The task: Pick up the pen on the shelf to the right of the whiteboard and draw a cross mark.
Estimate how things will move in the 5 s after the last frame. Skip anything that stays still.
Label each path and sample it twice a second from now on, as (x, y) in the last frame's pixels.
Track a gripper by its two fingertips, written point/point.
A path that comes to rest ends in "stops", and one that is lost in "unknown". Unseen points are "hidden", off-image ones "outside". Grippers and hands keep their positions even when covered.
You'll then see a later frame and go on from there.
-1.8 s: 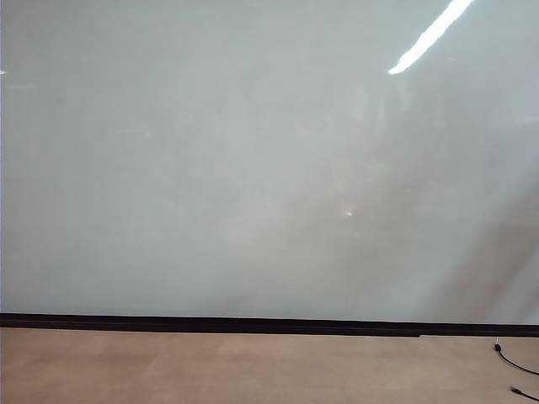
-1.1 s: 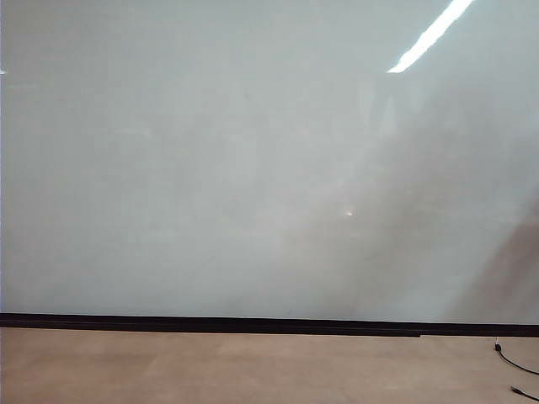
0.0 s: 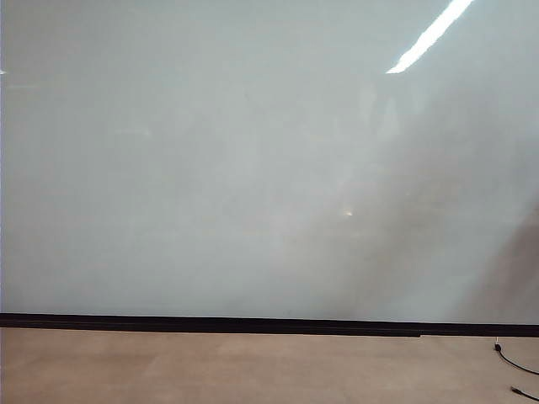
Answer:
white marker pen with black tip: hidden hidden hidden hidden hidden hidden hidden hidden (390, 123) (304, 140) (295, 129)
robot's right gripper: outside outside outside outside outside outside outside (532, 66)/(537, 66) (383, 110)/(387, 110) (306, 123)/(310, 123) (295, 100)/(299, 101)

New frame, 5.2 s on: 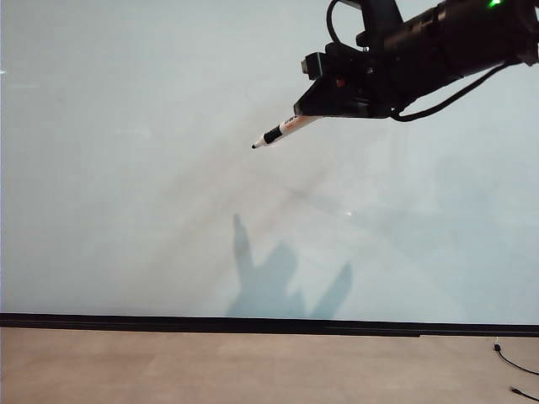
white marker pen with black tip: (293, 125) (289, 121) (283, 105) (288, 78) (294, 70) (294, 73) (300, 85) (313, 98) (319, 110) (329, 125) (331, 116)
robot's right gripper: (297, 108)/(301, 109) (294, 105)/(299, 106) (285, 86)/(289, 89) (290, 54)/(294, 57) (300, 58)/(305, 61) (302, 61)/(306, 64) (304, 69)/(309, 72) (322, 84)/(326, 87) (330, 97)/(335, 100) (343, 114)/(348, 116) (342, 107)/(347, 109)

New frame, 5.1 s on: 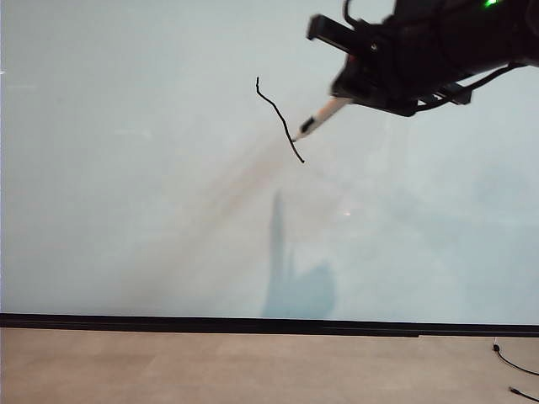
white marker pen with black tip: (329, 109) (300, 101) (284, 110) (281, 111) (278, 113) (285, 105) (298, 88) (316, 68) (337, 46) (357, 28) (446, 20)
robot's right gripper: (337, 90)/(342, 93) (304, 78)/(309, 79) (282, 89)/(287, 89) (276, 93)/(281, 93) (279, 95)/(283, 95) (286, 85)/(291, 85) (297, 70)/(302, 69) (316, 45)/(321, 44) (336, 23)/(341, 22) outside outside

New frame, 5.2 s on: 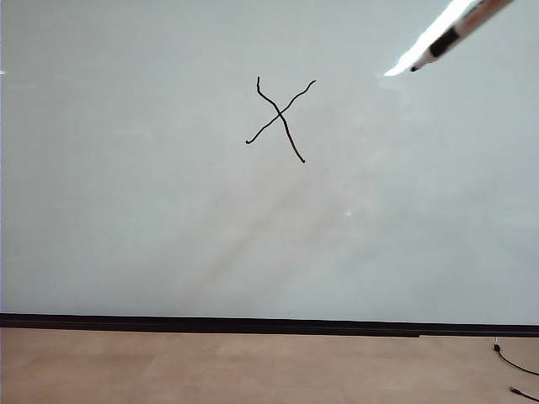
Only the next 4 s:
white marker pen with black tip: (478, 17) (513, 37) (510, 74) (505, 110) (522, 127) (537, 128) hidden hidden hidden
robot's right gripper: outside (533, 5)/(537, 5) (524, 41)/(529, 41) (520, 76)/(526, 76) outside outside outside stops

